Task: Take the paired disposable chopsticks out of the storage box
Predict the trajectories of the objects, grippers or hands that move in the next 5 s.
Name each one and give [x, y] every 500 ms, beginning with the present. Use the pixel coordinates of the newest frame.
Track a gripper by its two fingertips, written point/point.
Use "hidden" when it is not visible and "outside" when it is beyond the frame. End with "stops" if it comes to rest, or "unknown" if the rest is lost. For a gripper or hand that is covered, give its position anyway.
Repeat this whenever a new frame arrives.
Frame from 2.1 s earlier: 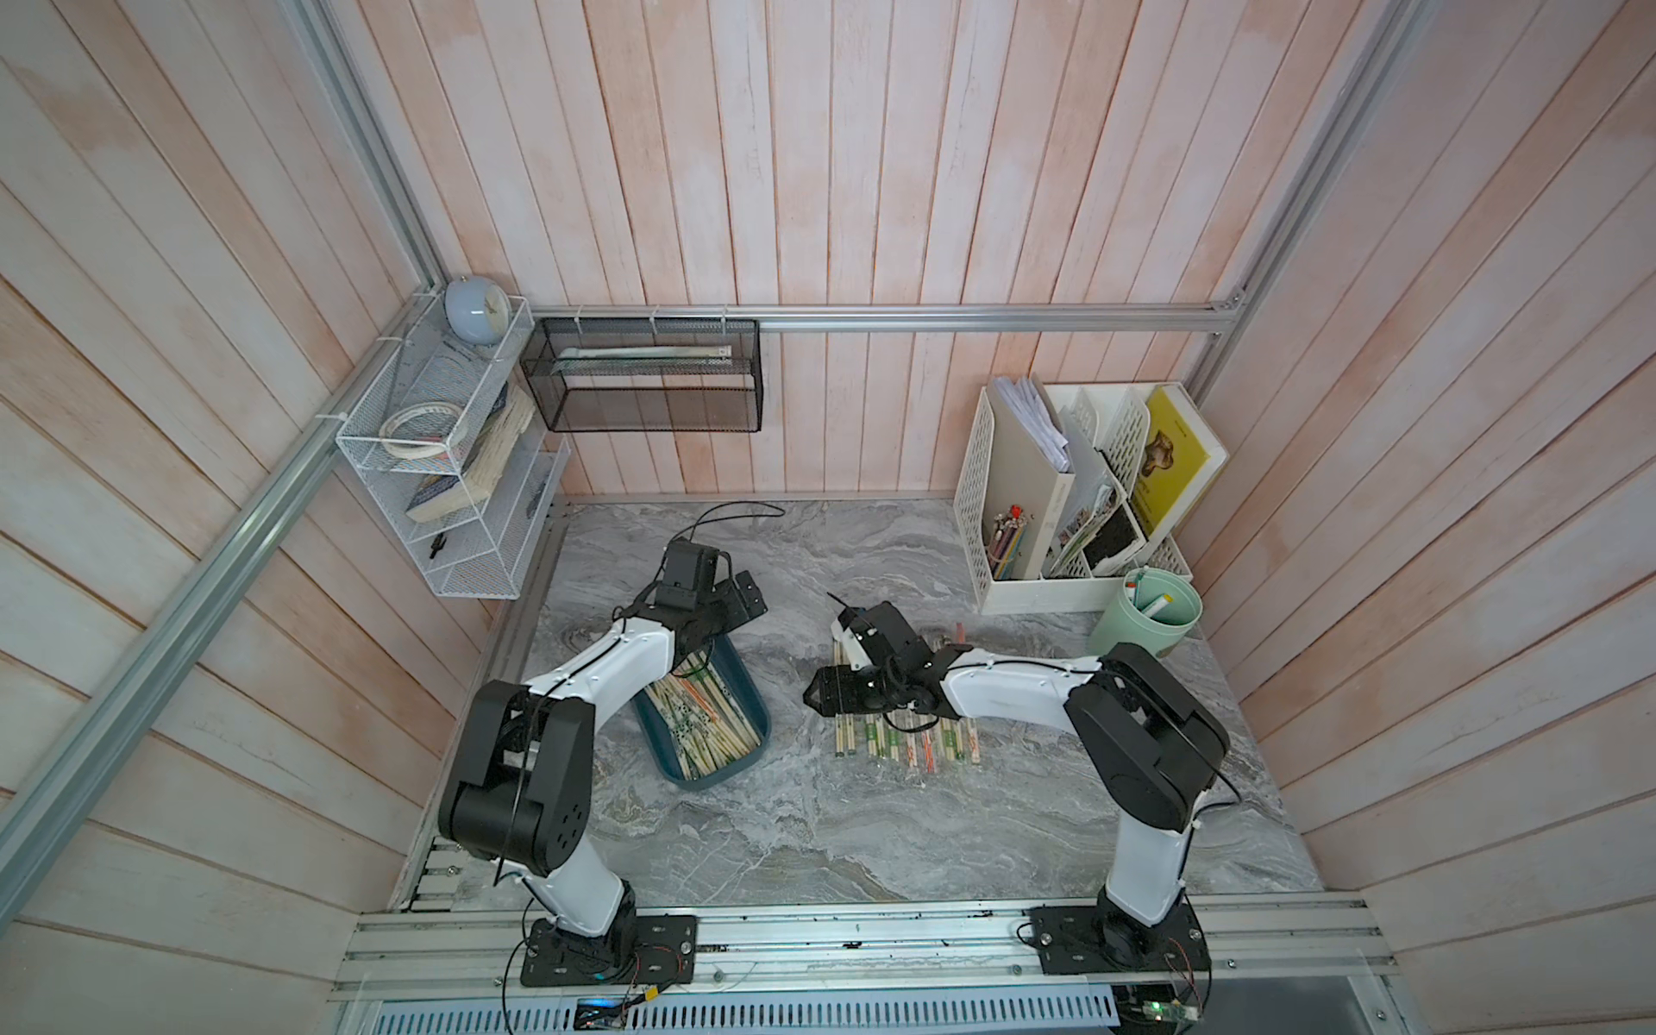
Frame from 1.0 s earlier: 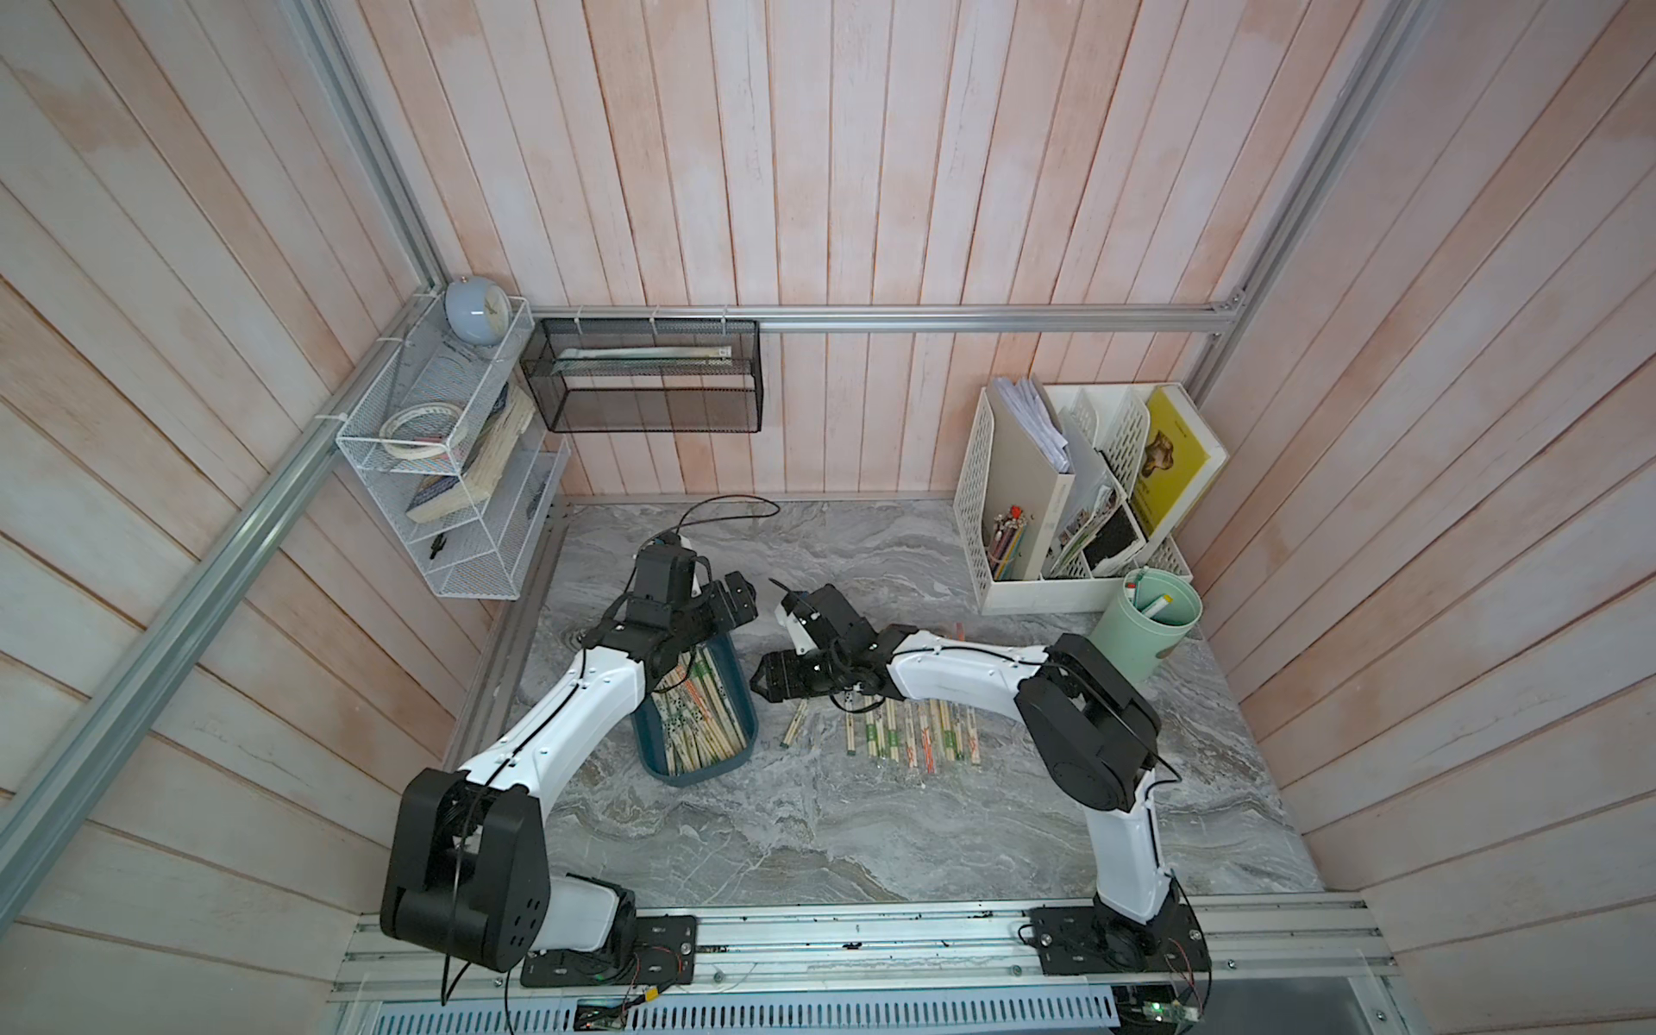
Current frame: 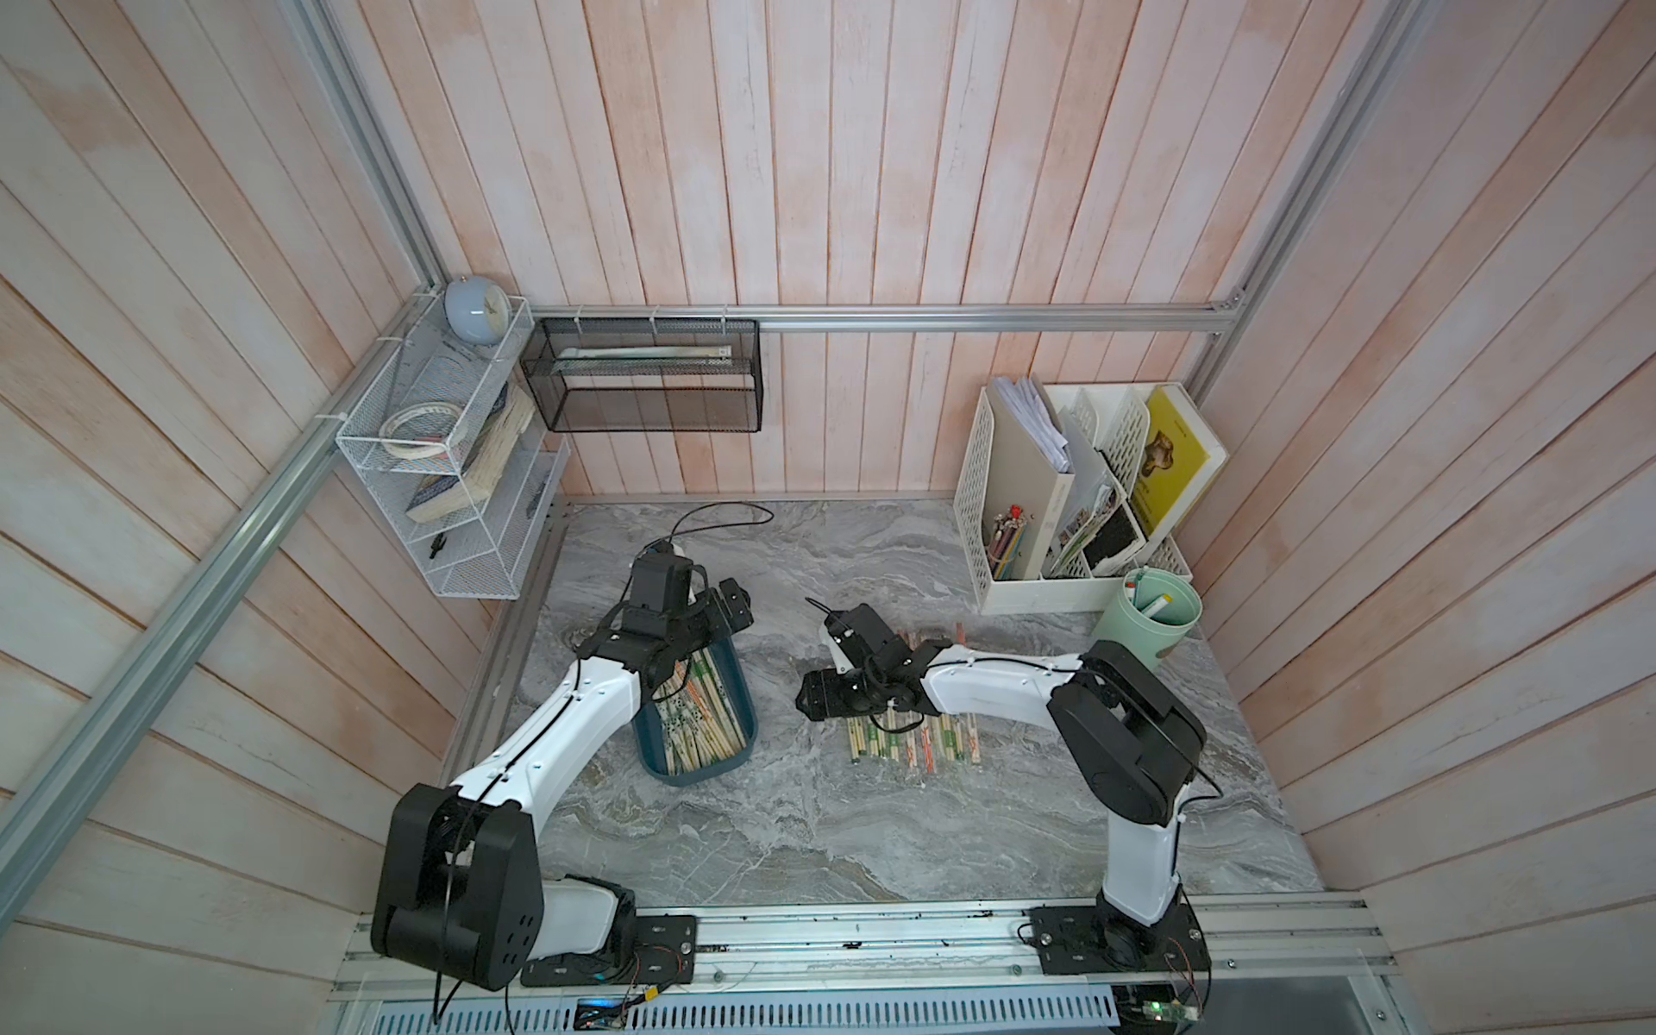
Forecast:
robot's left gripper: [694, 624]/[747, 599] [687, 638]/[739, 611] [708, 628]/[757, 602] [766, 619]/[813, 597] [696, 591]/[746, 567] [706, 630]/[724, 623] [716, 650]/[729, 646] stops
robot's right gripper: [797, 705]/[836, 701] [769, 694]/[806, 689] [755, 717]/[793, 708] [756, 731]/[794, 719] [812, 719]/[851, 708] stops

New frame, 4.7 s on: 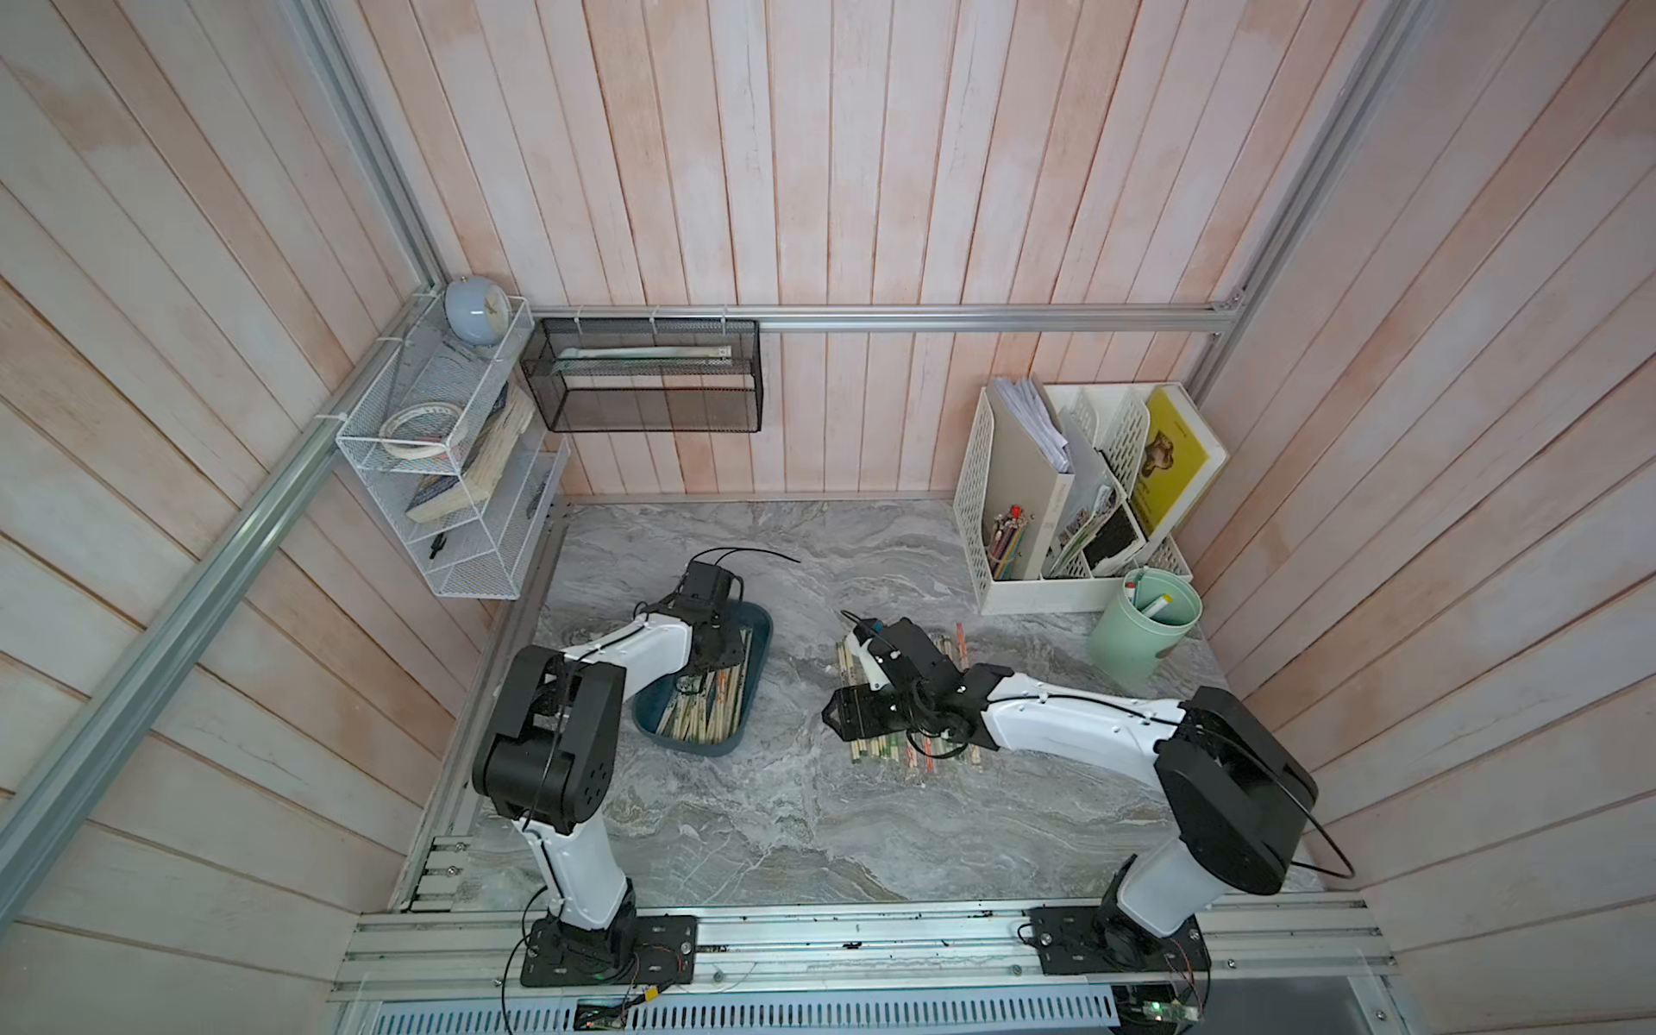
chopstick pair in red-printed wrapper: [717, 686] [717, 686] [717, 683] [715, 674] [718, 644] [776, 633] [826, 676] [832, 690] stops
robot's left gripper: [710, 657]/[729, 652] [713, 660]/[726, 657] [716, 658]/[722, 657] [715, 648]/[718, 648] [702, 601]/[705, 600] [782, 588]/[784, 587] [822, 641]/[824, 640] [828, 649]/[830, 649] [829, 660]/[832, 660] [827, 659]/[845, 655] [812, 642]/[843, 635]
robot's right gripper: [824, 716]/[863, 709] [825, 716]/[864, 708] [827, 716]/[867, 708] [828, 717]/[868, 710] [829, 716]/[869, 709] [861, 676]/[900, 675] [889, 705]/[929, 708] stops

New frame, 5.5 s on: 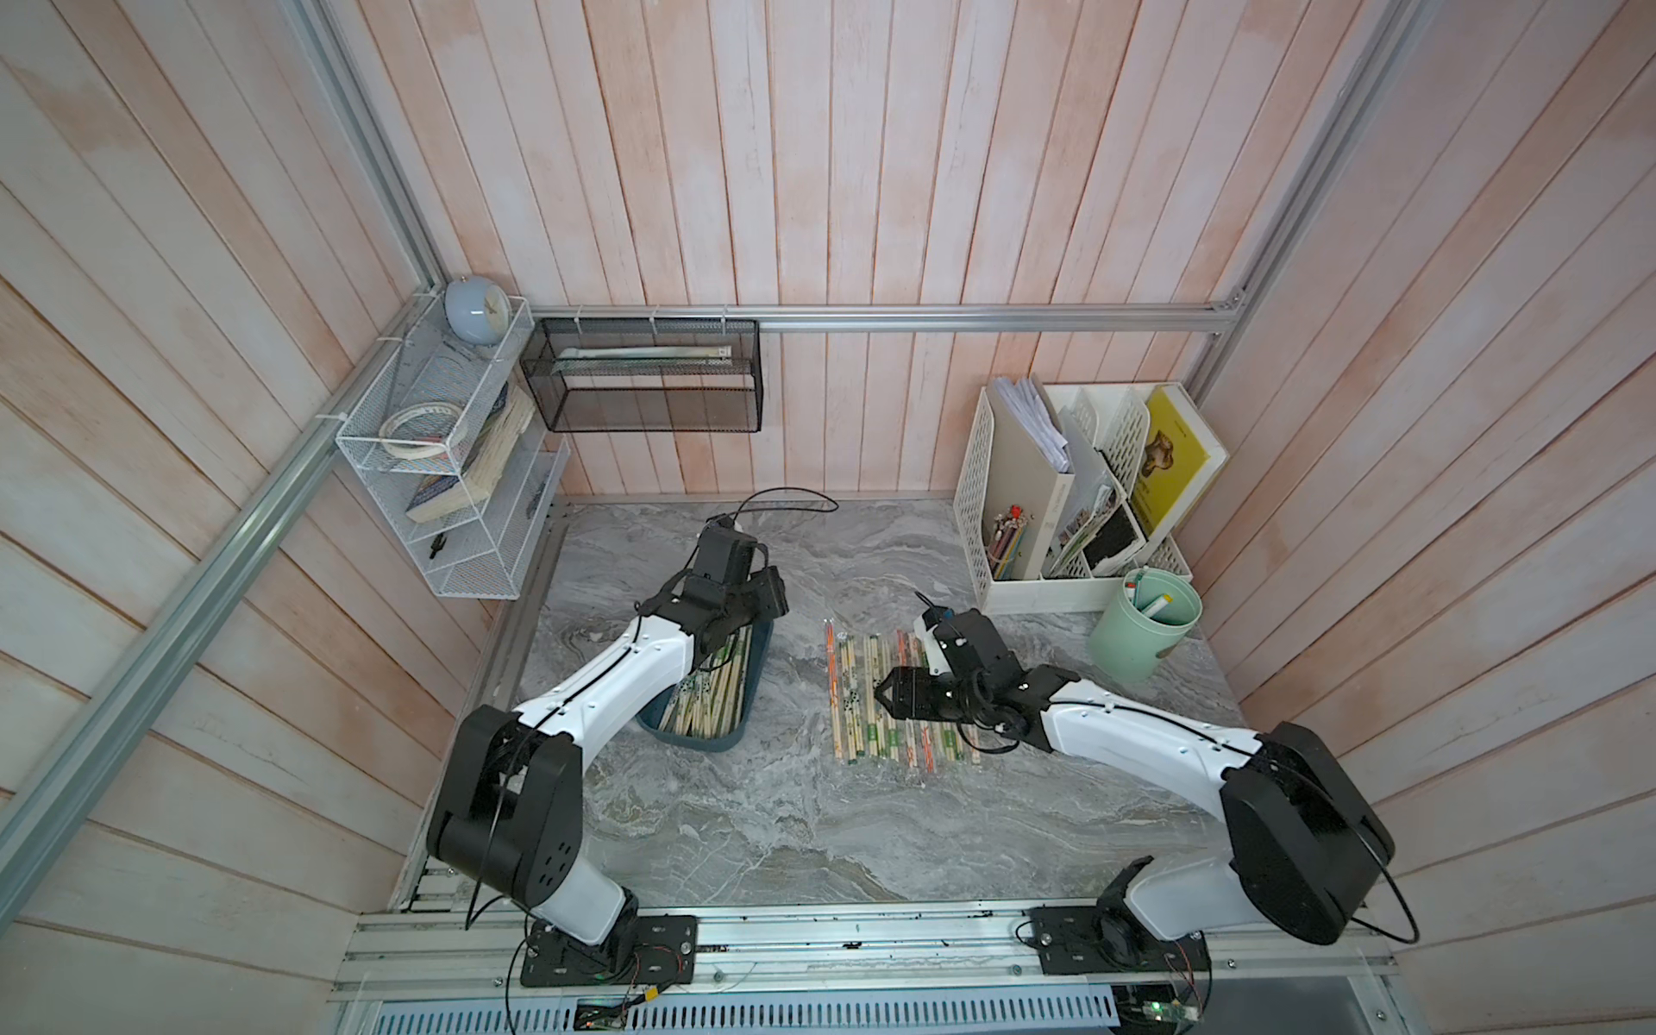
chopstick pair in clear wrapper: [696, 678] [696, 678] [696, 678] [696, 678] [696, 678] [696, 678] [696, 676] [694, 666] [691, 636] [763, 627] [817, 665]
robot's left gripper: [746, 597]/[783, 587] [671, 617]/[719, 600] [668, 642]/[715, 623] [692, 653]/[706, 648] [692, 662]/[705, 657] [692, 663]/[705, 659] [699, 660]/[703, 658] [700, 649]/[701, 649] [696, 611]/[697, 610] [757, 601]/[758, 601] [816, 638]/[816, 637]
robot's right gripper: [877, 693]/[916, 696] [860, 697]/[899, 698] [842, 707]/[881, 706] [841, 707]/[880, 706] [841, 707]/[880, 706] [841, 707]/[880, 706] [841, 707]/[880, 706] [842, 708]/[881, 707] [842, 708]/[881, 706] [851, 690]/[890, 690] [880, 688]/[919, 692]

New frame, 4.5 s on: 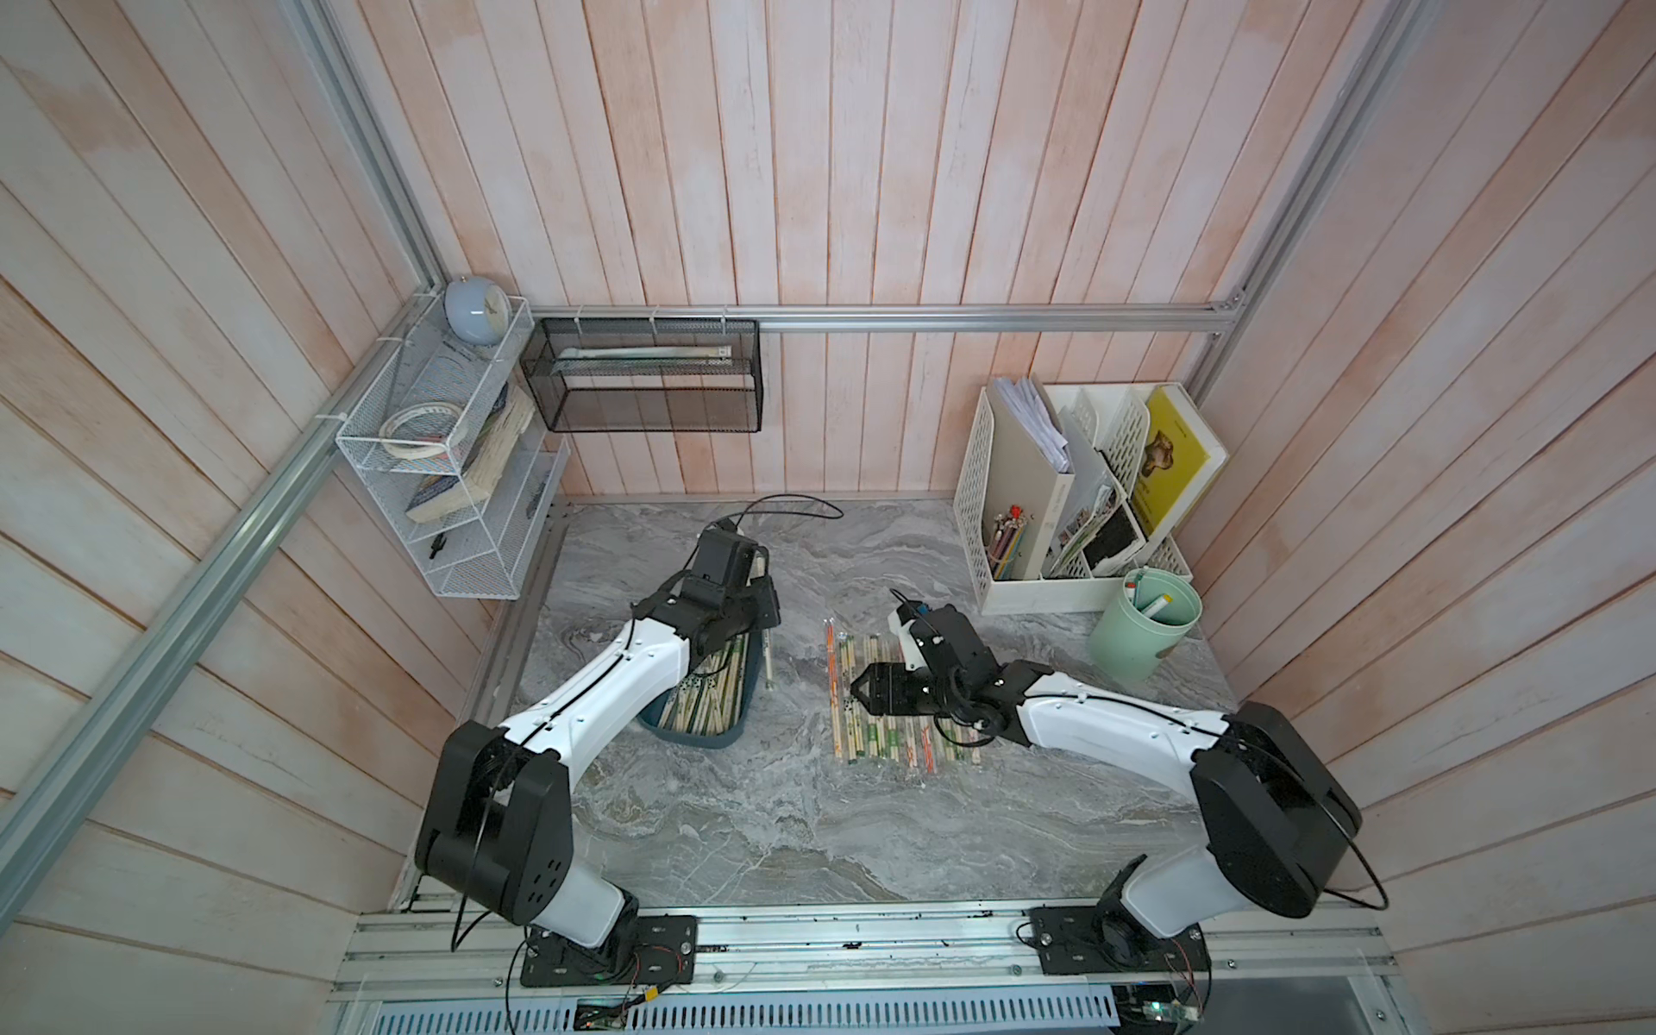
chopstick pair in clear wrapper: [769, 626] [820, 668] [823, 686] stops
robot's left gripper: [764, 602]/[765, 602] [816, 638]/[817, 638] [817, 660]/[818, 660] [820, 671]/[821, 671] [808, 672]/[828, 668] [737, 615]/[764, 608] [693, 631]/[721, 621] [692, 655]/[719, 646] [693, 662]/[719, 655] stops
robot's right gripper: [853, 688]/[892, 689] [881, 691]/[920, 694] [883, 698]/[922, 702] [882, 699]/[921, 703] [880, 701]/[918, 704] [871, 706]/[909, 708] [845, 713]/[884, 713] [825, 715]/[867, 715] [809, 686]/[853, 692] [807, 699]/[847, 706] [808, 698]/[848, 706]

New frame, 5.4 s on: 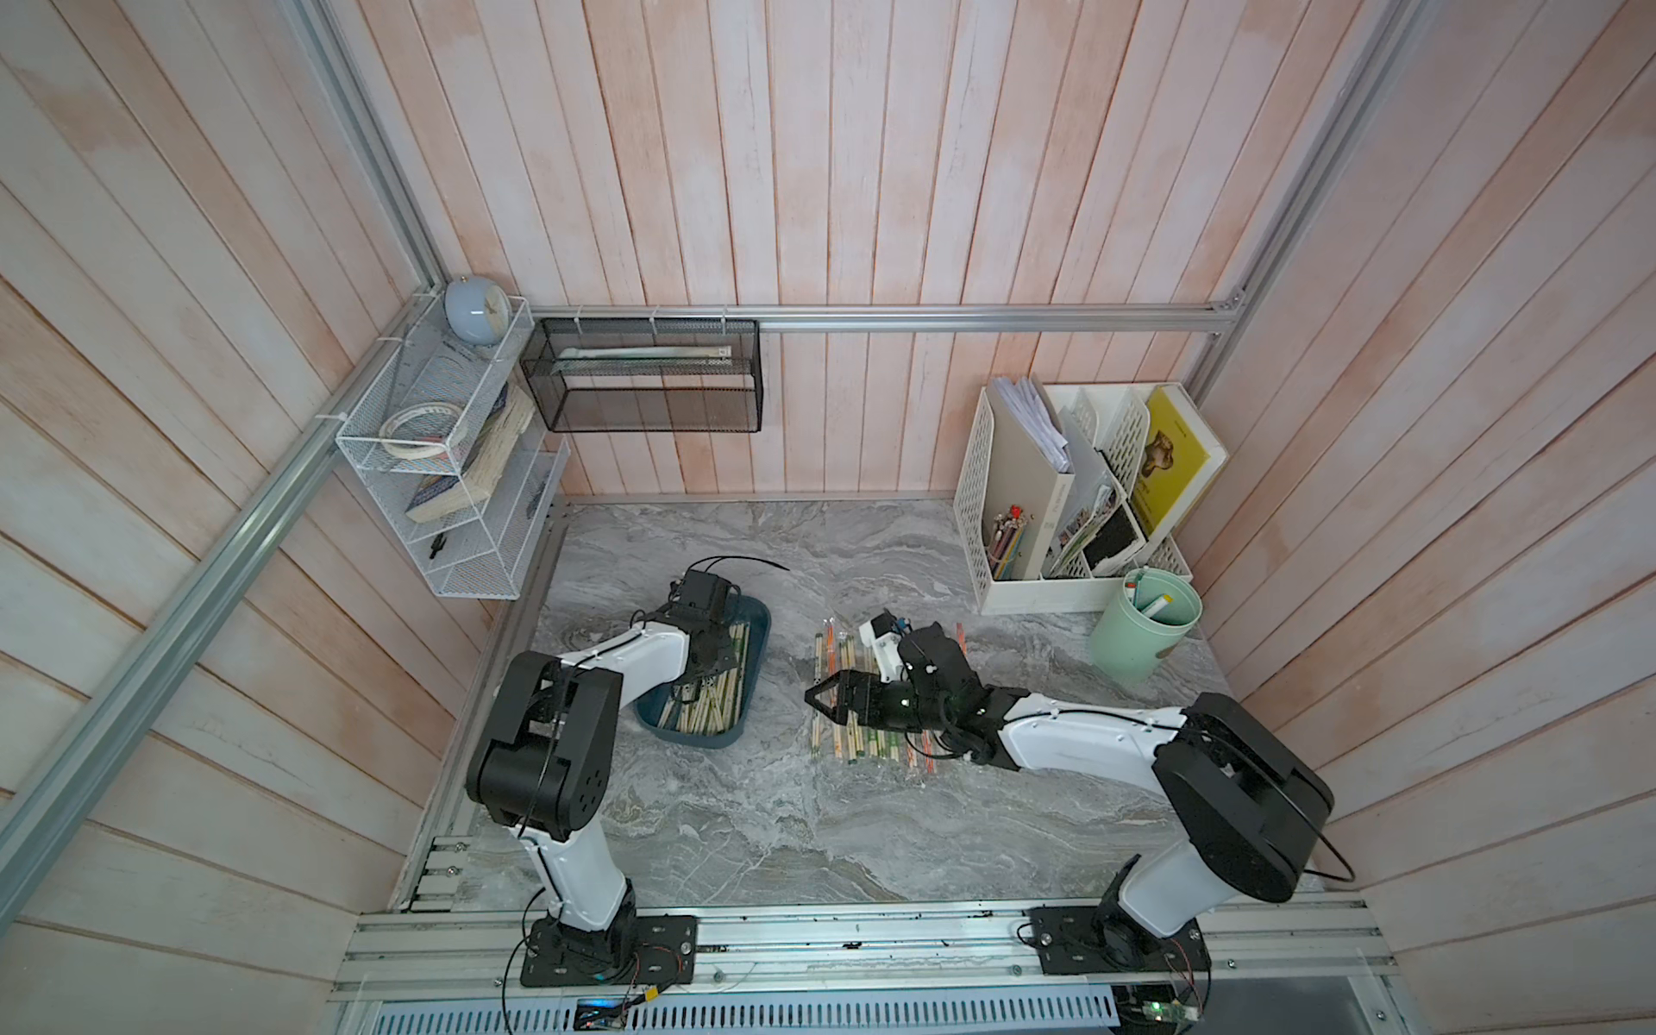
chopstick pair in green-printed wrapper: [709, 678] [709, 678] [709, 678] [709, 677] [709, 676] [709, 675] [700, 658] [711, 640] [774, 639] [792, 665] [804, 684]
robot's left gripper: [703, 662]/[710, 660] [705, 658]/[706, 658] [694, 649]/[709, 644] [700, 648]/[716, 644] [706, 651]/[715, 649] [708, 649]/[711, 649] [700, 630]/[703, 630] [707, 600]/[710, 599] [786, 610]/[789, 609] [805, 637]/[808, 637] [804, 655]/[807, 655]
robot's right gripper: [807, 697]/[847, 704] [807, 697]/[847, 704] [808, 698]/[847, 705] [808, 698]/[847, 705] [808, 698]/[848, 705] [808, 697]/[848, 705] [809, 696]/[849, 704] [810, 694]/[851, 701] [833, 683]/[880, 687] [857, 706]/[907, 709] [859, 708]/[909, 711]

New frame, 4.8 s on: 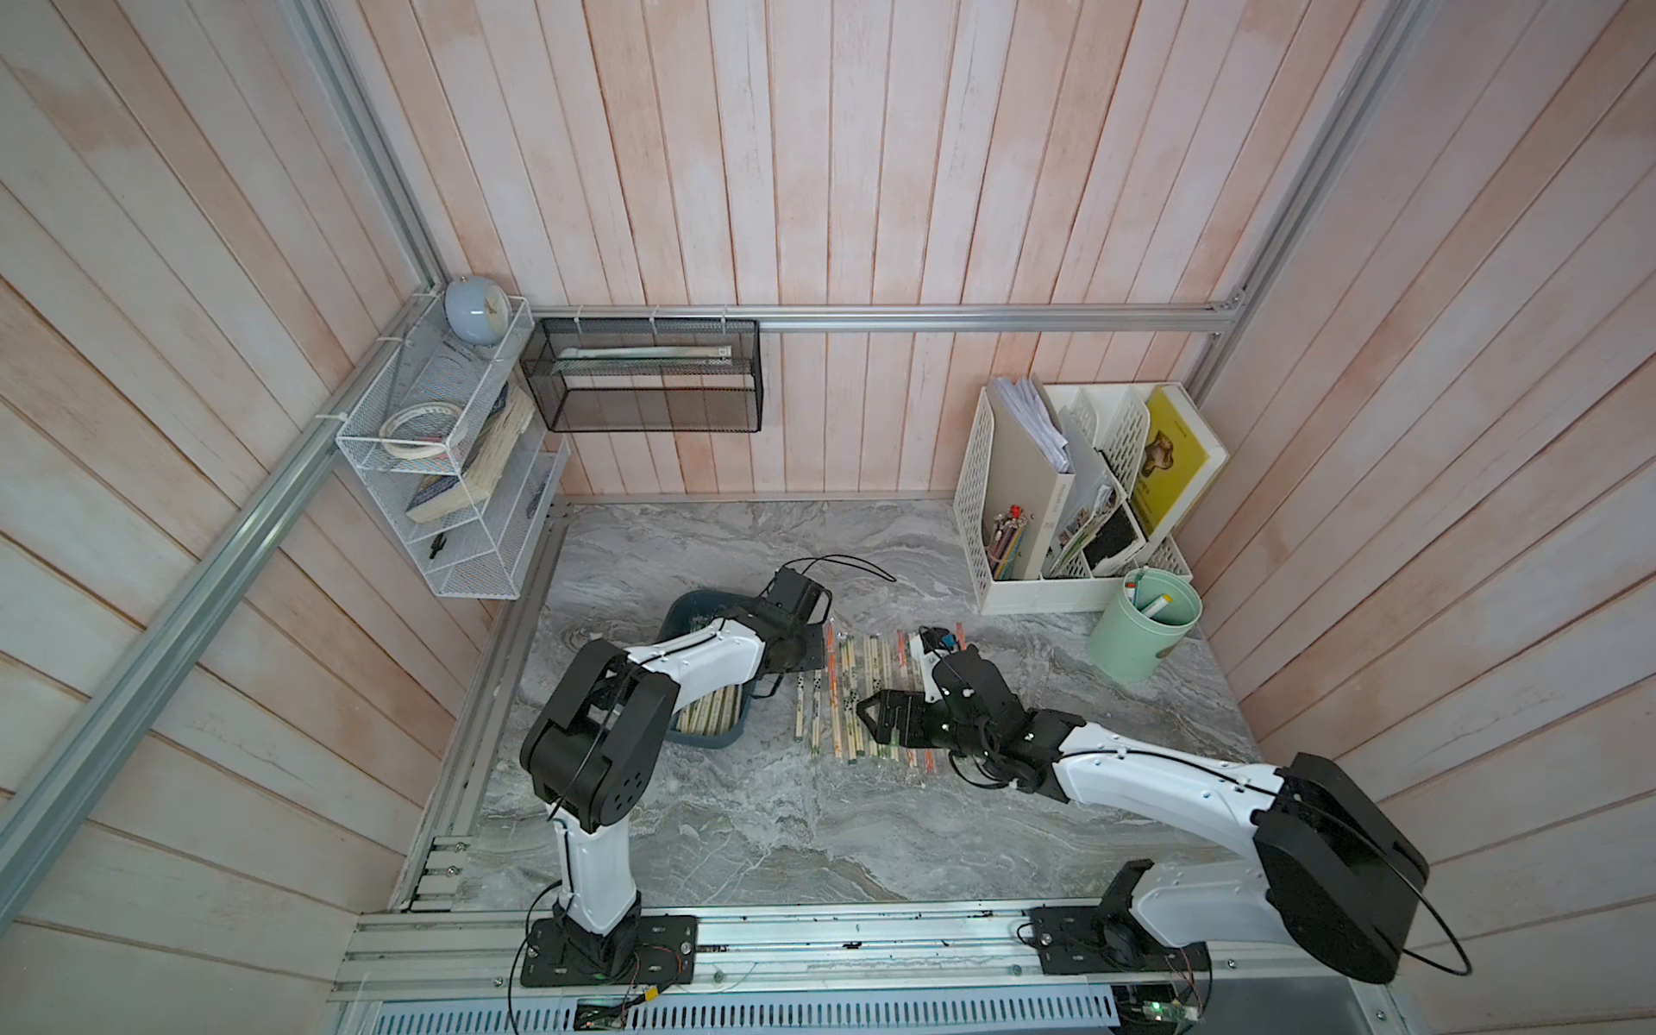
robot's left gripper: [803, 652]/[806, 652] [803, 655]/[816, 654] [797, 654]/[818, 652] [719, 611]/[748, 602] [672, 638]/[701, 627] [670, 648]/[699, 637] [678, 653]/[706, 642] [700, 660]/[720, 652] [715, 651]/[731, 645] stops
robot's right gripper: [859, 708]/[909, 711] [859, 708]/[909, 711] [859, 708]/[909, 711] [838, 690]/[889, 693] [781, 662]/[831, 664] [743, 653]/[790, 656] [758, 671]/[803, 674] [795, 676]/[841, 680] stops

